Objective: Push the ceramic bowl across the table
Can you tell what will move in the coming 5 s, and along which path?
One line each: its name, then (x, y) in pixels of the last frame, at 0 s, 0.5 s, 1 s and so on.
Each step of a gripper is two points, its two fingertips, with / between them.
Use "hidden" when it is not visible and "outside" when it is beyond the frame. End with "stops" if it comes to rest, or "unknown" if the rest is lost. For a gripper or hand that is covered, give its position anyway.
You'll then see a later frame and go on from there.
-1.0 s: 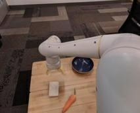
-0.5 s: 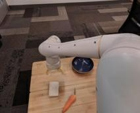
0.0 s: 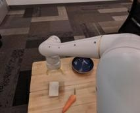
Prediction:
robot's right gripper: (49, 74)/(63, 73) (49, 74)/(63, 73) (49, 74)/(63, 73) (49, 74)/(63, 73) (49, 74)/(63, 73) (49, 74)/(63, 73) (49, 74)/(63, 72) (52, 76)/(65, 76) (62, 78)/(74, 79) (68, 79)/(81, 79) (68, 79)/(81, 80)

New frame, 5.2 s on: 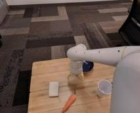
blue ceramic bowl: (83, 65) (83, 65) (83, 64) (84, 63) (85, 60) (85, 57) stops
robot's right gripper: (71, 78)/(83, 79) (74, 76)/(86, 78) (77, 75)/(90, 77) (81, 73)/(93, 75) (89, 66)/(101, 67) (87, 64)/(99, 64) (86, 65)/(99, 65) (85, 65)/(98, 66) (83, 65)/(95, 66) (82, 66)/(93, 67) (82, 61)/(92, 61)

